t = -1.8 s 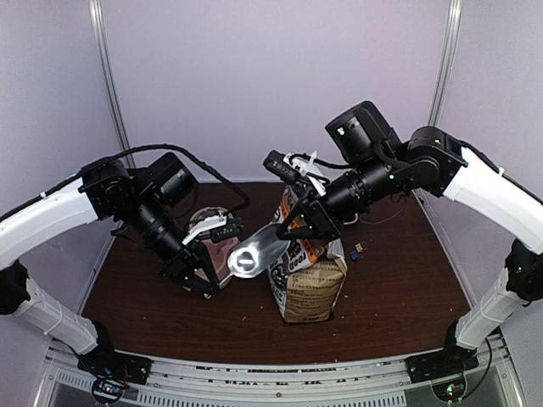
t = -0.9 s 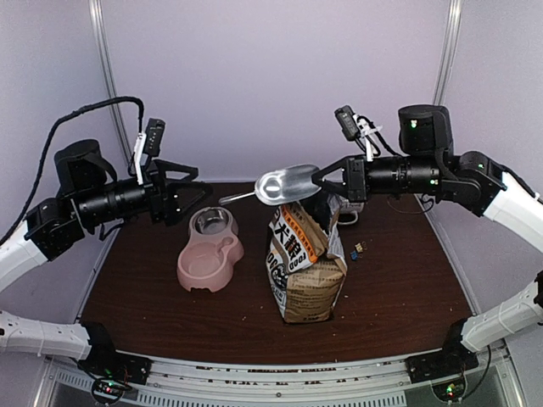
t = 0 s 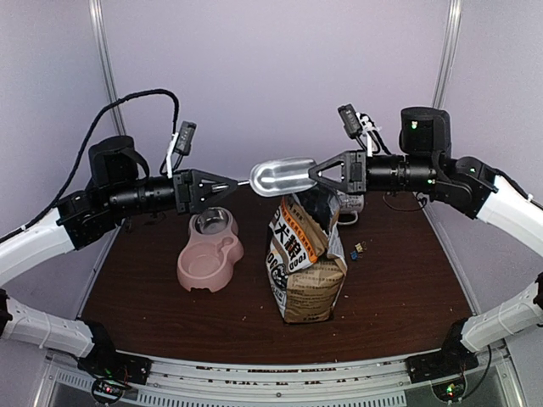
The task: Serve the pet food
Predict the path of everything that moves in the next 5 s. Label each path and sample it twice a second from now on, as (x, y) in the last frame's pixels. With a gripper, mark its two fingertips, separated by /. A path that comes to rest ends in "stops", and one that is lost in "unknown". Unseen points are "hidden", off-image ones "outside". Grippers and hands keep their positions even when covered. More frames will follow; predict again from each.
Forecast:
metal scoop: (278, 178) (271, 182) (269, 184) (268, 183) (251, 173) (240, 177) (240, 173) (231, 188) (232, 176) (260, 182) (278, 197)
brown dog food bag: (306, 254) (306, 254) (306, 254) (306, 254) (306, 254) (306, 254) (306, 254) (297, 257) (287, 259) (294, 259) (297, 260)
robot's left gripper: (228, 183)/(237, 185) (241, 191)/(243, 192) (241, 189)/(242, 190) (241, 187)/(241, 188) (226, 179)/(227, 180) (214, 182)/(216, 182) (217, 178)/(219, 178) (207, 186)/(208, 186) (204, 176)/(205, 177) (235, 176)/(238, 178) (256, 176)/(259, 179)
robot's right gripper: (310, 174)/(310, 174) (303, 177)/(303, 177) (301, 178)/(301, 178) (300, 179)/(300, 180) (303, 180)/(319, 181) (328, 195)/(348, 191) (328, 194)/(328, 194) (285, 210)/(286, 210) (278, 206)/(278, 206) (306, 199)/(306, 199) (319, 194)/(319, 194)

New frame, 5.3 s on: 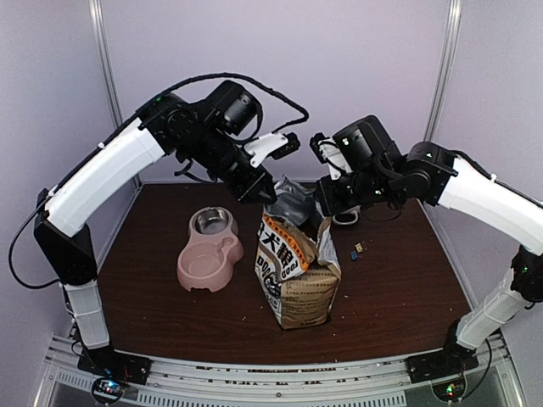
metal scoop: (283, 211) hidden hidden hidden hidden hidden (278, 253) (279, 241) (277, 227) (274, 216) (278, 203)
brown dog food bag: (298, 260) (297, 264) (297, 267) (298, 268) (298, 269) (303, 278) (303, 279) (304, 277) stops
portion of brown kibble: hidden hidden hidden hidden hidden hidden hidden hidden (287, 233) (285, 219) (288, 205)
robot's left gripper: (270, 198)/(272, 201) (266, 228)/(269, 231) (276, 246)/(278, 248) (273, 242)/(275, 245) (272, 247)/(274, 250) (279, 268)/(280, 271) (271, 257)/(273, 258) (260, 235)/(262, 234) (253, 225)/(255, 223) (248, 212)/(249, 210) (249, 205)/(250, 202)
robot's right gripper: (317, 195)/(317, 195) (308, 196)/(308, 196) (309, 199)/(309, 199) (313, 197)/(313, 197) (312, 197)/(312, 197) (313, 204)/(313, 204) (316, 205)/(316, 205) (320, 204)/(320, 204) (324, 203)/(324, 203) stops

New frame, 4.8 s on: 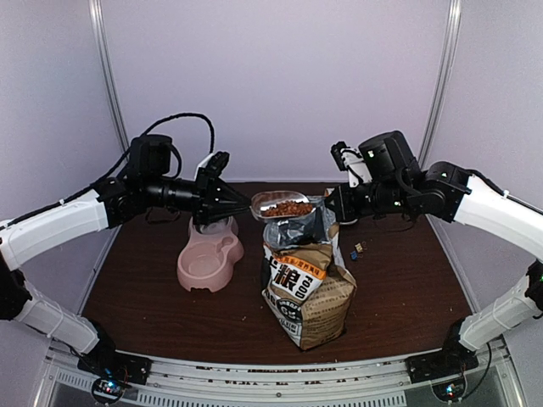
metal scoop: (277, 206) (280, 196) (279, 190) (263, 183) (213, 189) (196, 230) (186, 253) (182, 257) (180, 256) (177, 253) (176, 252)
portion of brown kibble: (288, 209) (290, 198) (289, 191) (272, 183) (218, 190) (200, 231) (190, 255) (193, 260) (200, 263) (206, 265) (209, 265)
robot's left gripper: (249, 206)/(250, 204) (251, 198)/(251, 195) (251, 194)/(251, 191) (234, 182)/(234, 178) (187, 201)/(187, 197) (171, 240)/(172, 238) (168, 256)/(169, 254) (165, 258)/(167, 256) (164, 257)/(166, 255) (162, 255)/(164, 253) (160, 251)/(162, 250)

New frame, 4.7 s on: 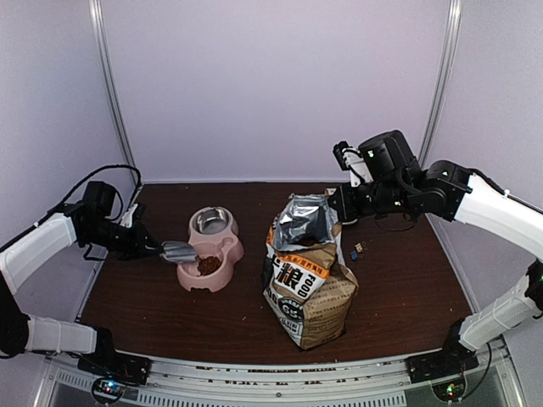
metal scoop: (176, 252) (175, 251) (183, 231) (216, 215) (249, 207) (266, 219) hidden hidden hidden hidden hidden
robot's left gripper: (160, 251)/(162, 250) (161, 253)/(164, 252) (157, 225)/(160, 224) (198, 207)/(200, 207) (227, 198)/(229, 200) (250, 211)/(253, 214) (271, 246)/(274, 249) (279, 256)/(281, 259) (273, 252)/(276, 255) (279, 266)/(282, 269) (280, 267)/(281, 269)
robot's right gripper: (331, 201)/(331, 201) (331, 201)/(331, 201) (331, 201)/(331, 201) (324, 203)/(324, 203) (320, 204)/(320, 204) (315, 205)/(315, 205) (308, 209)/(308, 209) stops

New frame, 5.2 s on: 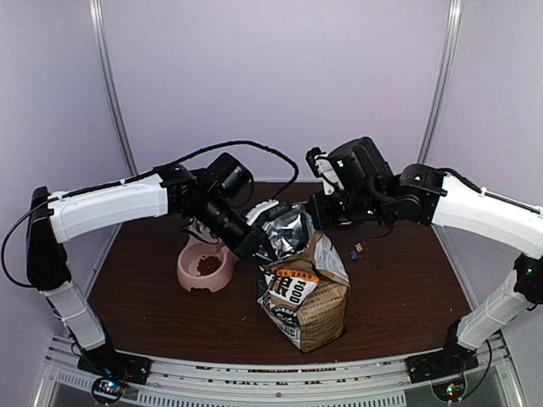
metal scoop: hidden (275, 240) (273, 233) (268, 218) (266, 208) (254, 194) (217, 185) (195, 208) (191, 217) (188, 218) (187, 219)
portion of brown kibble: hidden (283, 244) (283, 237) (280, 222) (278, 211) (263, 195) (222, 187) (198, 210) (193, 220) stops
robot's left gripper: (276, 266)/(278, 267) (259, 246)/(261, 246) (247, 233)/(248, 231) (240, 220)/(241, 218) (239, 214)/(239, 211) (235, 204)/(234, 200) (193, 195)/(193, 192) (176, 216)/(176, 213) (173, 225)/(174, 223) stops

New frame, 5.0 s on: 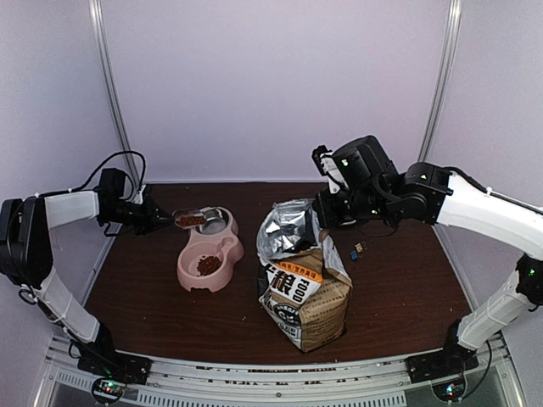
metal scoop: (187, 219) (187, 220) (187, 218) (191, 216) (192, 219) (177, 195) (185, 180) (242, 199) (271, 240) hidden hidden
portion of brown kibble: (191, 220) (194, 224) (203, 226) (210, 227) (211, 226) (211, 226) (211, 226) (211, 226) hidden hidden hidden
robot's left gripper: (172, 222)/(174, 220) (172, 223)/(174, 221) (174, 220)/(176, 218) (180, 217)/(182, 216) (180, 220)/(183, 220) (165, 197)/(168, 197) (171, 187)/(174, 188) (218, 203)/(220, 205) (261, 235)/(263, 239) (279, 260)/(282, 263) (278, 257)/(281, 261)

